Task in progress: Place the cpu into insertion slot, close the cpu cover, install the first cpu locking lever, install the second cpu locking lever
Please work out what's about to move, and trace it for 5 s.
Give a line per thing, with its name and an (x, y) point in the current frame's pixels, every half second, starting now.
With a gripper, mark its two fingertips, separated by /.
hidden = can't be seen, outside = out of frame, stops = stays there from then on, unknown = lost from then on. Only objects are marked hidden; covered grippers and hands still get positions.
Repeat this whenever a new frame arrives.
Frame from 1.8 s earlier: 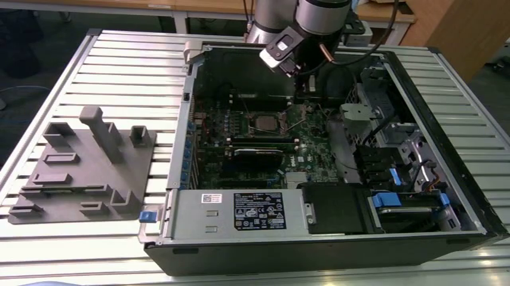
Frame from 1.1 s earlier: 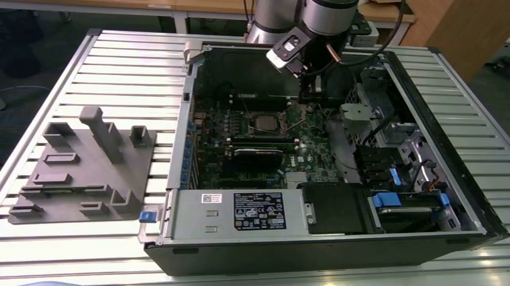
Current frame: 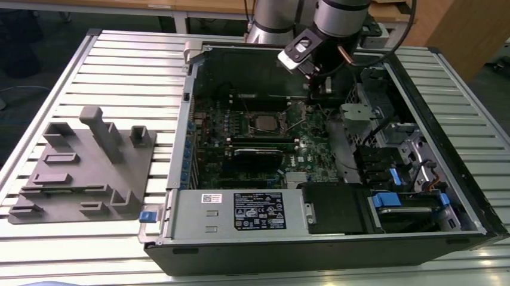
metal CPU socket cover: (295, 116) (295, 116) (295, 116) (295, 116) (295, 116) (295, 116) (294, 115) (293, 115) (289, 116) (282, 118) (275, 120)
gripper: (312, 104)/(312, 104) (314, 105)/(314, 105) (314, 107)/(314, 107) (314, 110)/(314, 110) (314, 111)/(314, 111) (313, 112)/(313, 111) (310, 112)/(310, 112) (309, 112)/(309, 112) (306, 112)/(306, 112) (296, 112)/(296, 112) (287, 112)/(287, 112)

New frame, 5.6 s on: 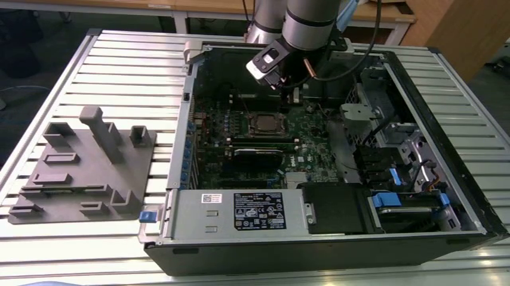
gripper: (284, 112)/(284, 112) (283, 112)/(283, 112) (281, 114)/(281, 114) (278, 115)/(278, 115) (274, 116)/(274, 116) stops

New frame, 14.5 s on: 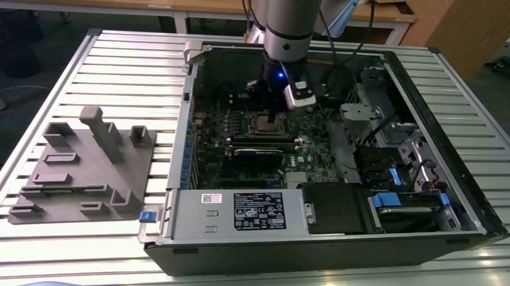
gripper: (272, 120)/(272, 120) (272, 120)/(272, 120) (272, 120)/(272, 120) (271, 121)/(271, 120) (268, 121)/(268, 121) (265, 121)/(265, 121) (261, 121)/(261, 121) (260, 121)/(260, 121) (259, 121)/(259, 121) stops

